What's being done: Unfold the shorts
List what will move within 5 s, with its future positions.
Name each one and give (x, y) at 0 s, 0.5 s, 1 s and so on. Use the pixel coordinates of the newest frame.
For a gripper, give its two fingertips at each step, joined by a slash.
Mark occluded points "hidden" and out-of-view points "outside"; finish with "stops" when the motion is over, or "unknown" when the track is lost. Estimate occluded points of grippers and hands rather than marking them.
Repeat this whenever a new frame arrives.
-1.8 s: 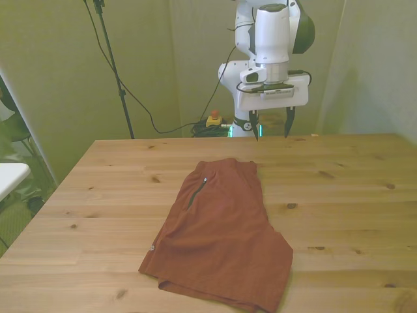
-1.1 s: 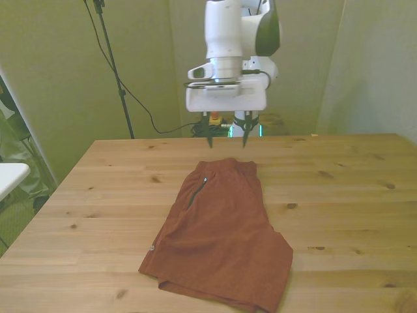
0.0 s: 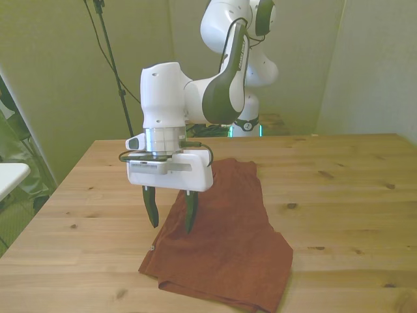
rust-brown shorts: (220, 240) (220, 240) (220, 240) (221, 240) (221, 240) (229, 240) (245, 243) (260, 248) (269, 251) (275, 252) (276, 252)
gripper: (158, 221)/(187, 227) (152, 240)/(180, 248) (157, 246)/(177, 252) (162, 248)/(172, 251) (174, 245)/(174, 245) (257, 220)/(257, 220) (333, 233)/(333, 233) (374, 255)/(374, 255) (388, 276)/(388, 276) (400, 283)/(400, 283) (390, 283)/(398, 282)

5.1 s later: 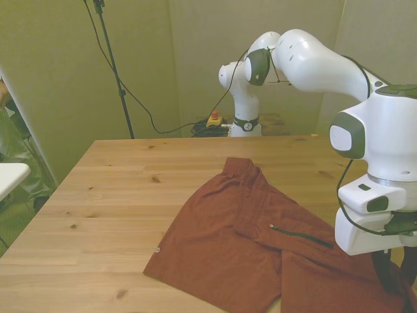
gripper: (386, 283)/(399, 280) (352, 259)/(384, 255) (296, 233)/(336, 231) (259, 201)/(291, 198) (228, 187)/(261, 182) (215, 209)/(247, 203) (223, 224)/(256, 217) (227, 225)/(254, 220) (235, 226)/(248, 224) (245, 225)/(246, 225) (285, 193)/(285, 193)

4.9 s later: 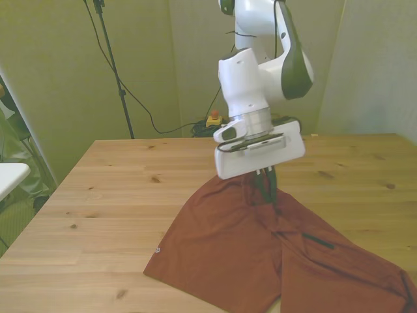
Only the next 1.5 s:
rust-brown shorts: (277, 251) (287, 239) (295, 238) (295, 238)
gripper: (272, 203)/(272, 203) (338, 163)/(338, 163) (337, 154)/(337, 154) (324, 152)/(325, 152)

